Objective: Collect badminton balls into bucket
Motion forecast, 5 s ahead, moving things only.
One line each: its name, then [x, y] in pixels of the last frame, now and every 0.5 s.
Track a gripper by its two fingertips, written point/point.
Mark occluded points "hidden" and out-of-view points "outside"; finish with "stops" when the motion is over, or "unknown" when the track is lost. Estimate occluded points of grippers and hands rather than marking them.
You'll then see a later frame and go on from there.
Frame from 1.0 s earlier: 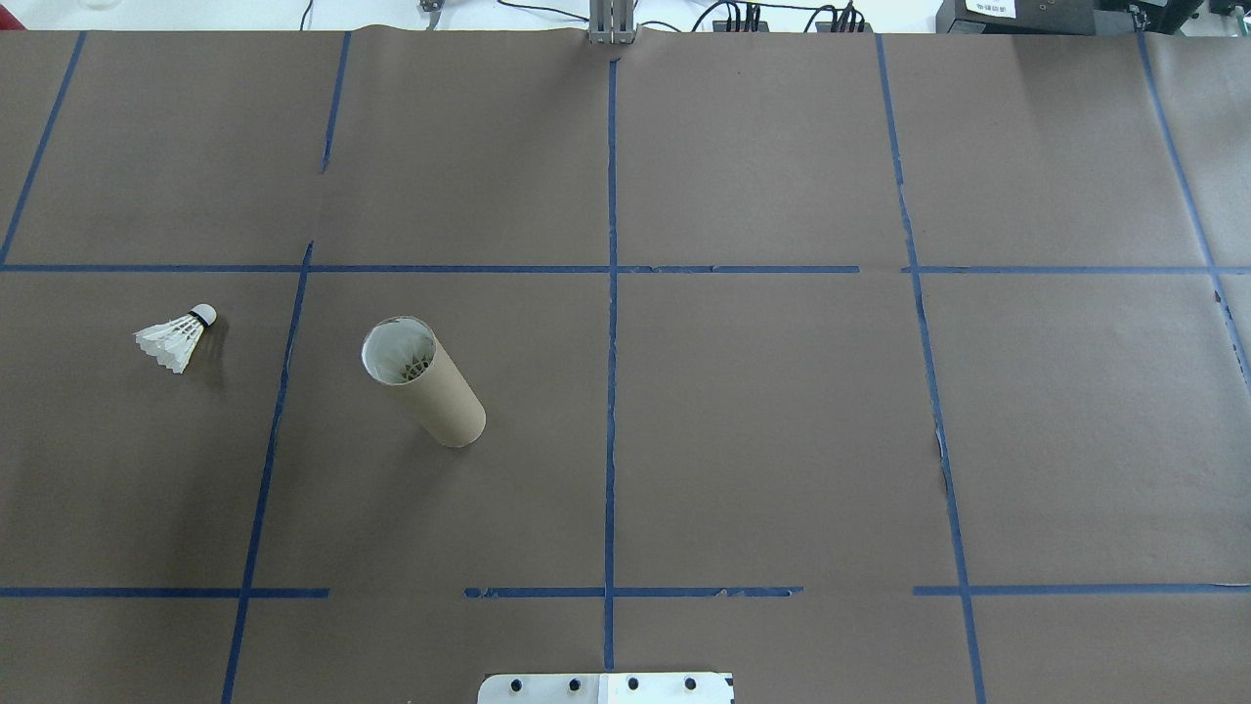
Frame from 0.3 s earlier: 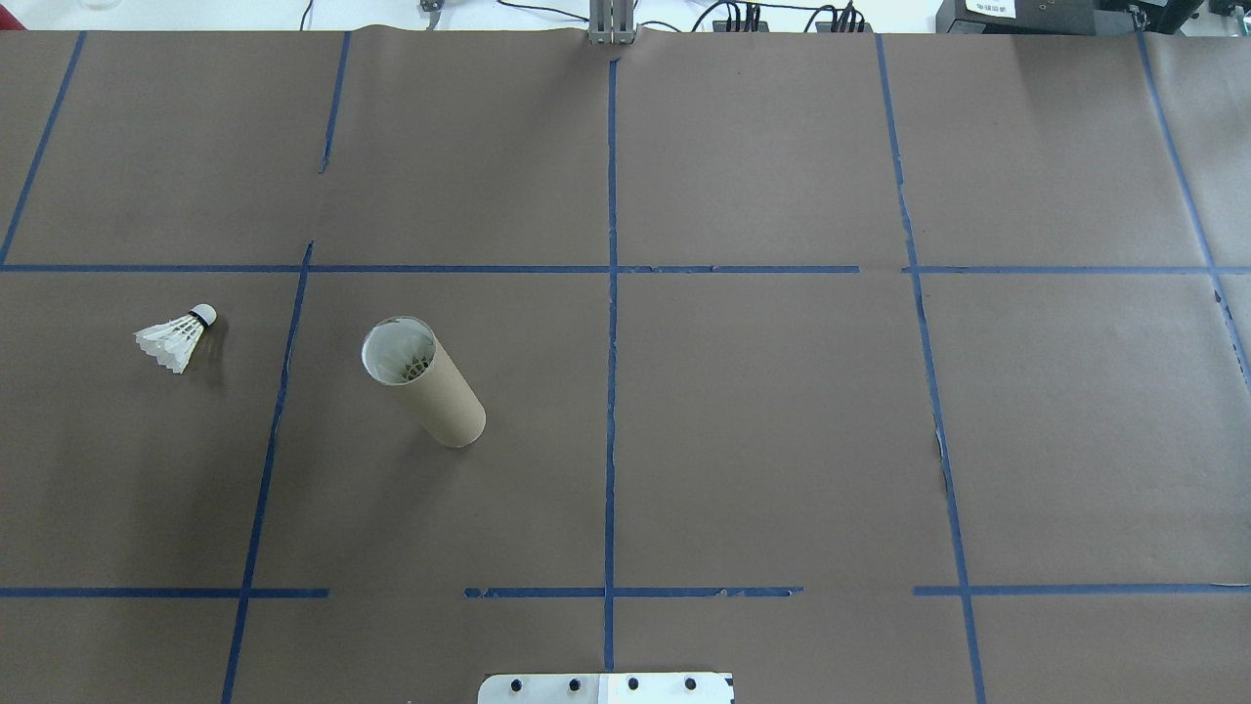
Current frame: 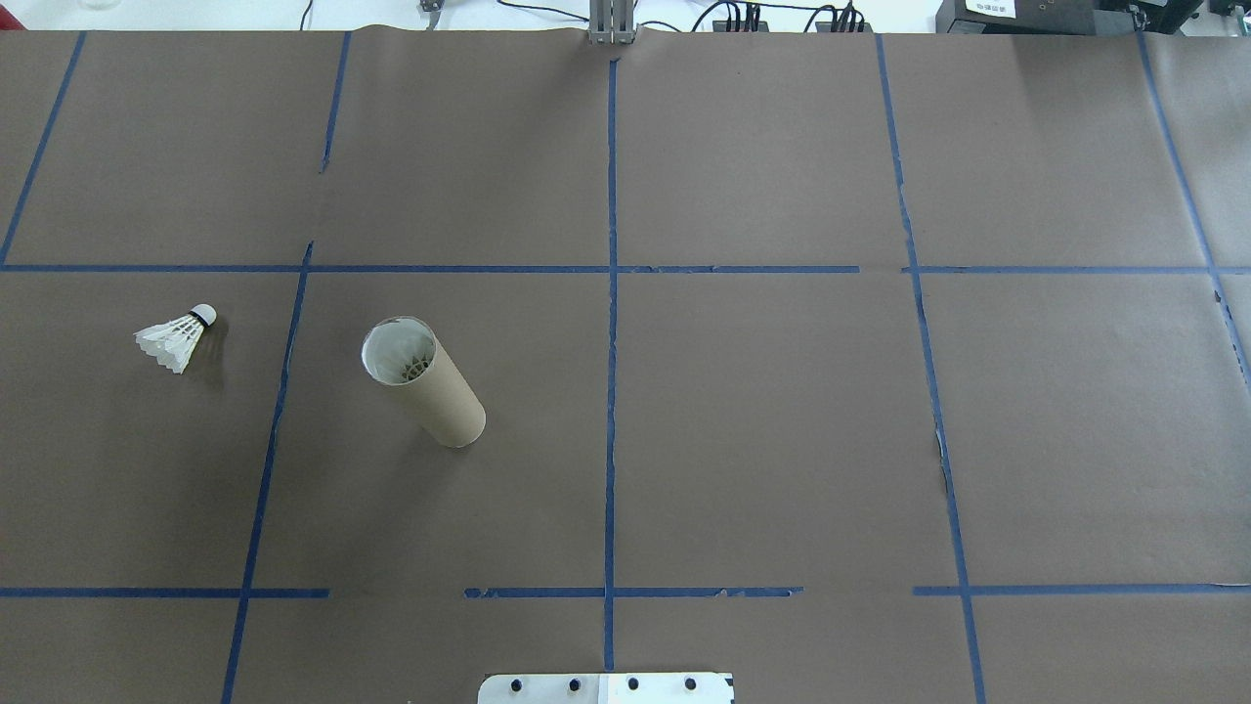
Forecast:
white shuttlecock: [176, 338] [176, 338] [176, 338] [176, 338] [176, 338] [176, 338] [178, 339] [181, 346] [180, 337] [206, 278] [257, 257]
black two-finger gripper: outside outside outside [107, 270]/[68, 321] [141, 291]/[110, 350] [175, 319]/[154, 362] [178, 341]/[173, 354] [181, 344]/[177, 352] [180, 332]/[176, 343] [217, 269]/[211, 279] [283, 244]/[273, 253]

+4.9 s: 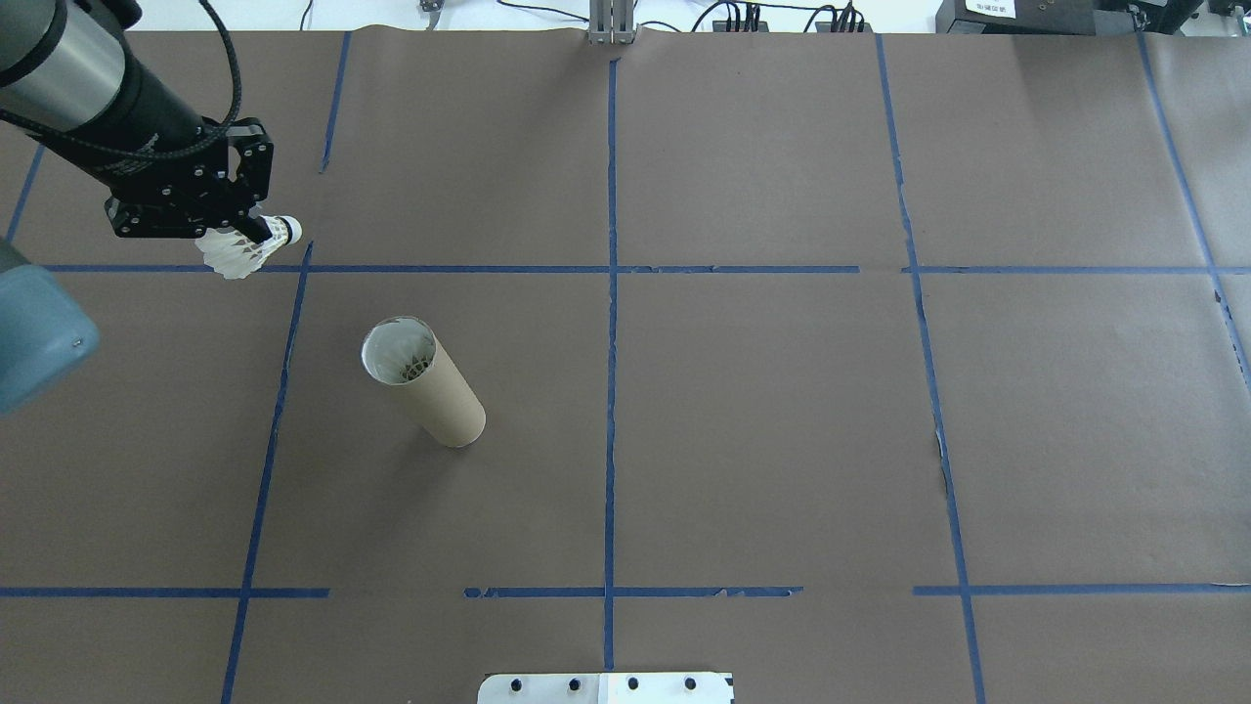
white shuttlecock: [246, 244] [290, 295] [326, 337] [369, 348] [398, 350] stops
black two-finger gripper: [268, 231]/[258, 241] [329, 282]/[316, 288] [374, 326]/[360, 332] [402, 332]/[356, 349] [416, 301]/[309, 326] [280, 191]/[162, 191] outside outside outside outside outside

